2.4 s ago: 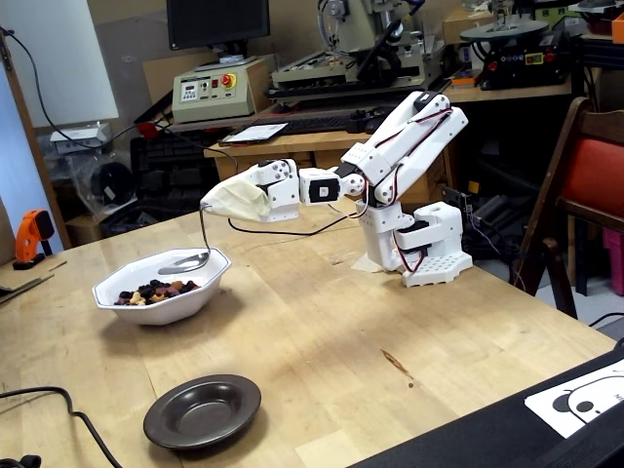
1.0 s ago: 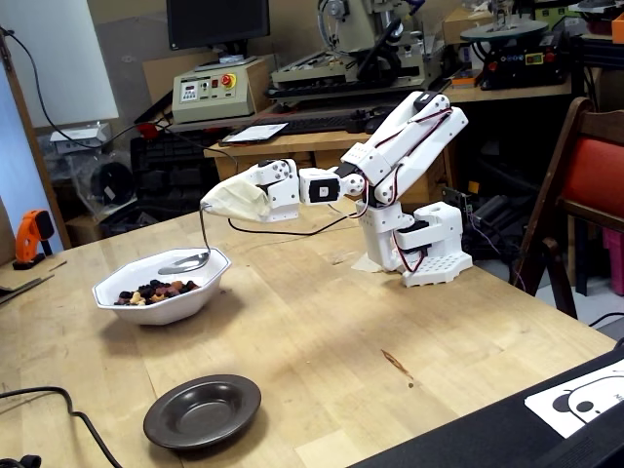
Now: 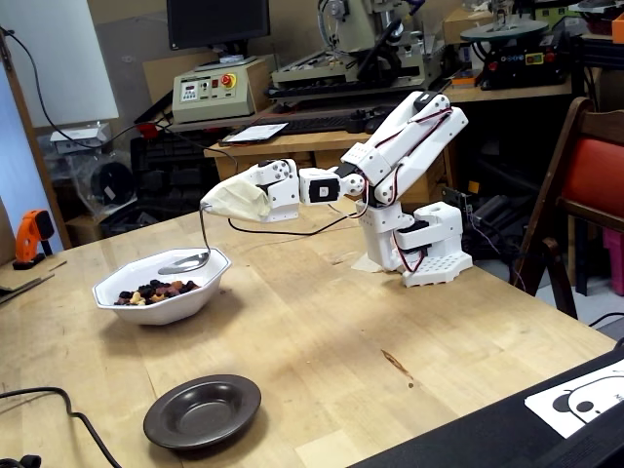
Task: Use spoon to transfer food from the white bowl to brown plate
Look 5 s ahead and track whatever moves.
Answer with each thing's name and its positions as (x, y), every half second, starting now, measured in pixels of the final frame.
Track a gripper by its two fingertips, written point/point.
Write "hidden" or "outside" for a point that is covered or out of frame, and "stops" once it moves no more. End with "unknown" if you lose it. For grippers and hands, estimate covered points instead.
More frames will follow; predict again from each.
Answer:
bent metal spoon: (192, 255) (192, 255) (192, 255) (182, 243) (164, 222) (134, 211) (137, 200) (152, 209) (166, 219) (179, 229) (182, 245)
robot gripper: (202, 204)/(205, 211) (202, 204)/(205, 211) (202, 204)/(205, 211) (187, 188)/(190, 196) (168, 164)/(171, 172) (136, 151)/(139, 159) (138, 147)/(141, 155) (152, 166)/(156, 174) (167, 186)/(171, 193) (180, 204)/(184, 211) (182, 221)/(186, 227)

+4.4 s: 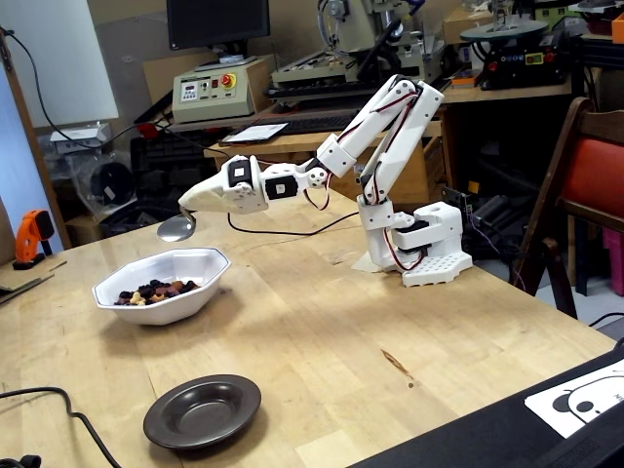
bent metal spoon: (178, 226) (182, 242) (185, 257) (185, 259) (192, 275) (180, 278) (176, 278) (175, 280) (173, 286) (171, 290) (169, 293)
portion of nuts and dried fruit: (168, 290) (168, 290) (168, 290) (168, 290) (166, 290) (160, 292) (159, 292) (158, 293) (156, 295) (155, 295) (153, 300)
robot gripper: (179, 201)/(183, 208) (182, 218)/(186, 224) (184, 235)/(188, 240) (184, 237)/(188, 242) (192, 257)/(196, 262) (177, 259)/(181, 265) (172, 258)/(176, 264) (171, 262)/(175, 268) (169, 271)/(173, 276) (167, 272)/(171, 278) (163, 268)/(167, 274)

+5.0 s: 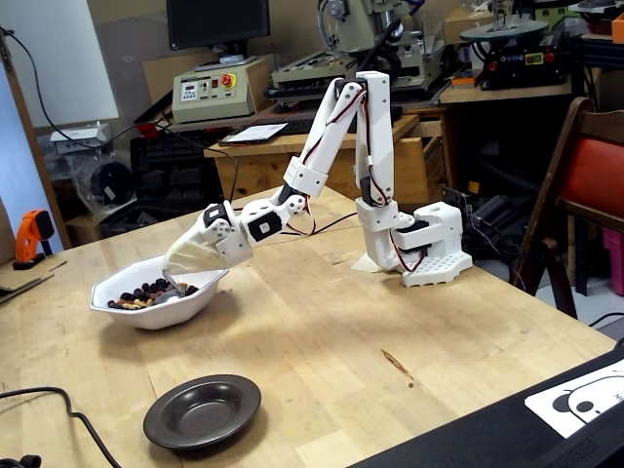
bent metal spoon: (169, 293) (170, 296) (142, 283) (141, 283) (135, 270) (133, 262) (142, 259) (147, 237) (170, 252) (190, 260) (198, 262)
portion of nuts and dried fruit: (153, 300) (151, 304) (128, 292) (127, 293) (122, 279) (123, 270) (134, 267) (138, 246) (160, 262) (181, 272) (189, 275)
robot gripper: (163, 268)/(167, 274) (162, 268)/(166, 275) (145, 237)/(148, 245) (144, 236)/(148, 244) (142, 222)/(145, 230) (141, 212)/(144, 220) (146, 207)/(149, 215) (157, 181)/(161, 188) (177, 190)/(181, 198) (197, 196)/(201, 204) (206, 197)/(210, 205)

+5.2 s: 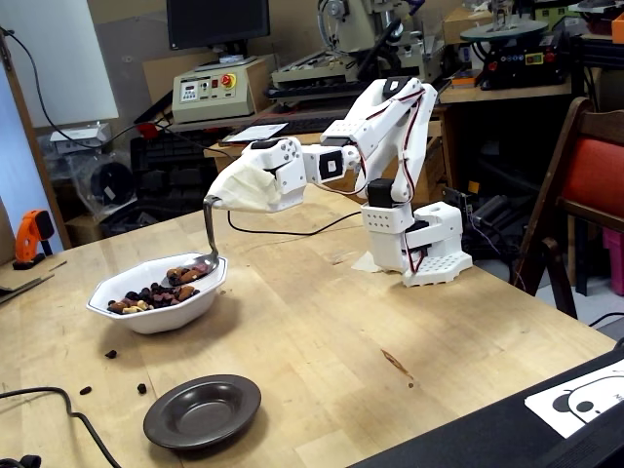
bent metal spoon: (197, 260) (220, 303) (211, 284) (218, 322) (206, 305) (213, 342) (205, 344) (197, 356) (190, 361) (179, 355) (175, 352)
portion of nuts and dried fruit: (187, 274) (214, 317) (201, 298) (211, 335) (197, 319) (206, 356) (198, 357) (189, 373) (181, 381) (178, 386) (203, 414)
robot gripper: (206, 197)/(210, 205) (226, 244)/(231, 251) (220, 223)/(225, 230) (222, 263)/(227, 270) (215, 245)/(220, 252) (217, 284)/(222, 291) (213, 287)/(217, 293) (204, 300)/(209, 307) (199, 309)/(204, 316) stops

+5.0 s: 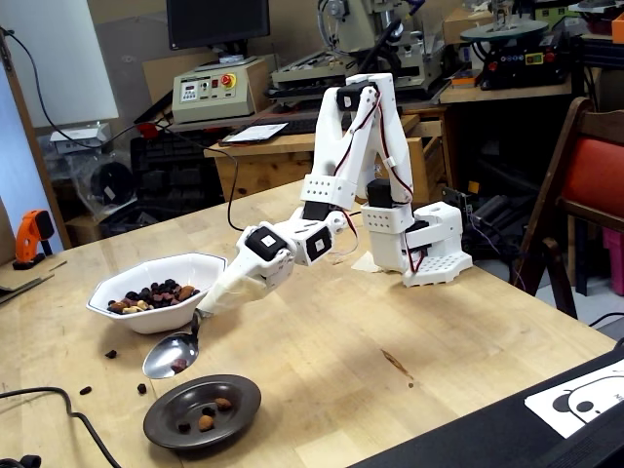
bent metal spoon: (175, 352) (165, 344) (165, 342) (179, 346) (199, 361) (204, 337) (181, 291) (157, 295) (161, 270) (168, 250) (180, 249)
robot gripper: (197, 307)/(202, 314) (195, 306)/(200, 313) (195, 306)/(200, 313) (217, 310)/(224, 318) (229, 314)/(235, 322) (218, 275)/(224, 282) (190, 226)/(194, 234) (159, 237)/(163, 244) (167, 213)/(171, 221) (178, 194)/(182, 202) (189, 194)/(192, 202)

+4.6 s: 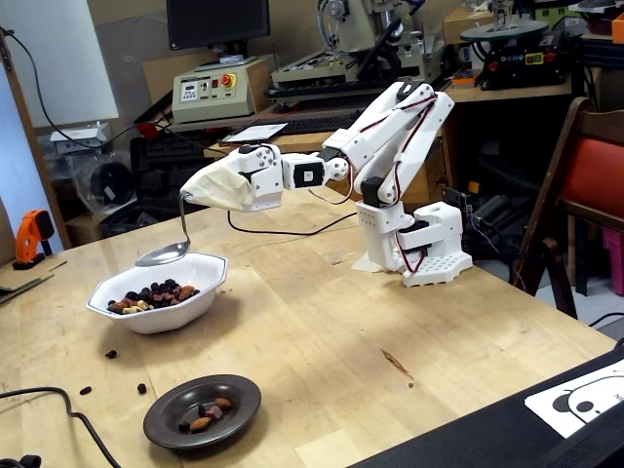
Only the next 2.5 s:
bent metal spoon: (169, 247) (183, 250) (197, 253) (210, 266) (213, 264) (211, 255)
robot gripper: (180, 191)/(184, 199) (191, 194)/(194, 202) (201, 198)/(205, 205) (211, 211)/(215, 218) (217, 209)/(221, 216) (219, 200)/(223, 208)

